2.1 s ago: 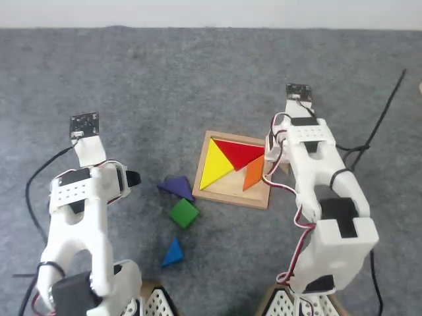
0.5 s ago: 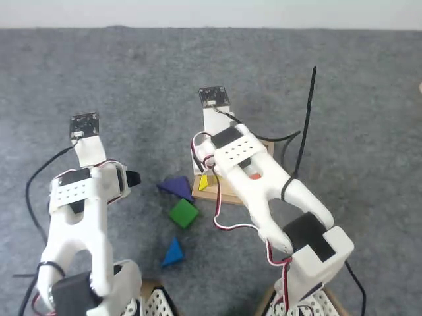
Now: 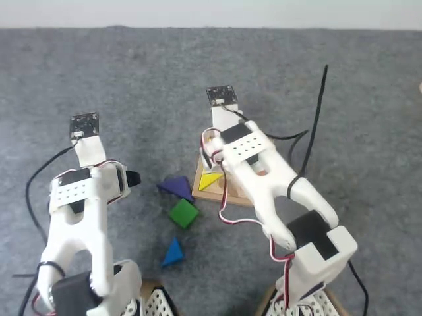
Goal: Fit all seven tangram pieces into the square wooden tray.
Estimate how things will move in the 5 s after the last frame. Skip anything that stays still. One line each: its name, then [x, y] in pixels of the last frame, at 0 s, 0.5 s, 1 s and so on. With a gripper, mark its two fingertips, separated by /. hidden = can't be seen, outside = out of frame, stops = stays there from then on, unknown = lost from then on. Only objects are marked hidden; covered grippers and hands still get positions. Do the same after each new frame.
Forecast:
small tan triangle: [225, 182] [228, 185] hidden hidden hidden hidden hidden hidden hidden [244, 171] [244, 169]
orange parallelogram: [254, 172] [254, 172] hidden hidden hidden hidden hidden hidden hidden [258, 165] [259, 164]
right gripper: [218, 178]/[233, 174] [224, 179]/[238, 173] [224, 183]/[238, 176] [225, 187]/[238, 178] [217, 195]/[229, 185] [218, 192]/[230, 182] [224, 185]/[237, 175] [232, 185]/[245, 176] [245, 184]/[258, 176] [249, 174]/[262, 168] [284, 206]/[297, 201]

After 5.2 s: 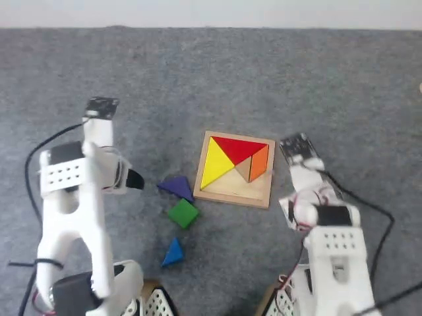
left gripper: [113, 180]/[144, 184] [168, 203]/[192, 218] [171, 205]/[193, 222] [173, 206]/[191, 223] [174, 204]/[189, 217] [173, 203]/[191, 218] [175, 204]/[194, 222] [178, 206]/[197, 223] [181, 207]/[199, 225] [184, 209]/[201, 226] [184, 212]/[200, 234]
right gripper: [300, 222]/[313, 217] [301, 236]/[313, 232] stops

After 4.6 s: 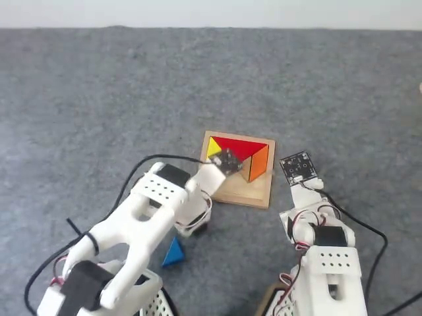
green square: hidden [191, 221] hidden [198, 217] hidden hidden hidden hidden [230, 180] [234, 181] [235, 181]
left gripper: [185, 212]/[201, 231] [183, 212]/[200, 235] [186, 211]/[201, 234] [191, 208]/[206, 230] [199, 193]/[215, 213] [221, 182]/[236, 202] [222, 172]/[237, 191] [222, 170]/[238, 191] [222, 171]/[241, 194] [228, 173]/[250, 202] [213, 162]/[236, 185]

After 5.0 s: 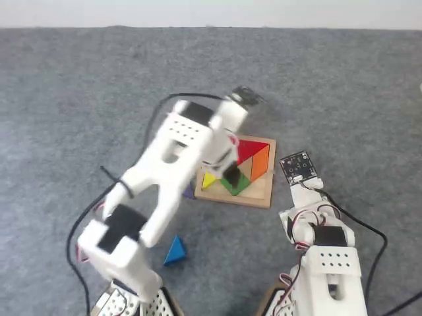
small blue triangle: [175, 253] [175, 253] [175, 253] [175, 253] hidden [192, 216] [205, 212] [214, 208] [217, 207] stops
purple triangle: [180, 185] [180, 185] [180, 185] [180, 184] [181, 184] hidden hidden hidden hidden hidden [184, 177]
left gripper: [213, 162]/[236, 185] [179, 210]/[195, 238] [163, 240]/[174, 269] [171, 241]/[179, 261] [174, 233]/[179, 243] [178, 209]/[182, 218] [178, 203]/[187, 220] [185, 201]/[199, 217] [189, 202]/[203, 217] [192, 203]/[204, 218] [194, 204]/[206, 220]

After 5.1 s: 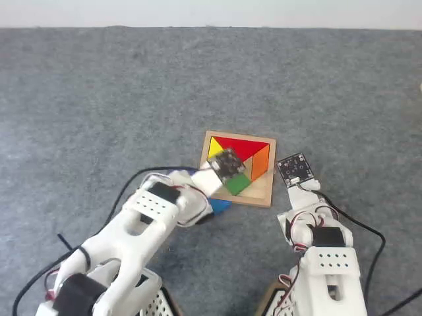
small blue triangle: [218, 205] [222, 206] [226, 205] [230, 203] [232, 204] hidden hidden hidden hidden hidden hidden
large yellow triangle: [217, 164] [217, 164] [218, 161] [220, 157] stops
left gripper: [194, 205]/[206, 220] [199, 208]/[211, 226] [205, 205]/[217, 224] [212, 197]/[223, 216] [216, 197]/[228, 216] [217, 198]/[228, 216] [216, 198]/[227, 216] [216, 200]/[227, 218] [219, 205]/[229, 225] [212, 201]/[222, 221] [194, 186]/[206, 203]
right gripper: [297, 238]/[310, 234] [297, 238]/[310, 234] [297, 238]/[310, 234] [297, 238]/[310, 234] [296, 238]/[309, 234] [303, 237]/[315, 234] [311, 236]/[324, 234] [318, 234]/[331, 234] [316, 234]/[329, 233] stops

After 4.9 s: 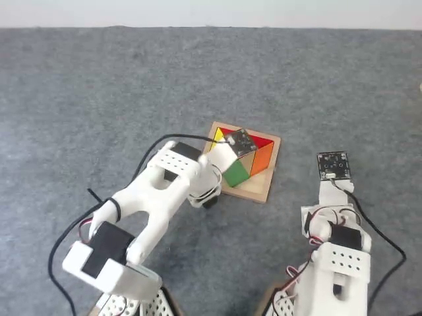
small blue triangle: hidden [189, 188] [189, 187] [189, 184] [191, 181] [196, 172] [203, 158] [225, 175] [224, 176] [232, 182] [238, 186]
left gripper: [199, 188]/[212, 206] [173, 177]/[185, 190] [173, 179]/[185, 196] [175, 176]/[185, 194] [179, 173]/[185, 191] [184, 168]/[187, 183] [186, 155]/[190, 169] [208, 166]/[212, 180] [207, 164]/[212, 176] [214, 165]/[219, 174] [221, 165]/[225, 172]

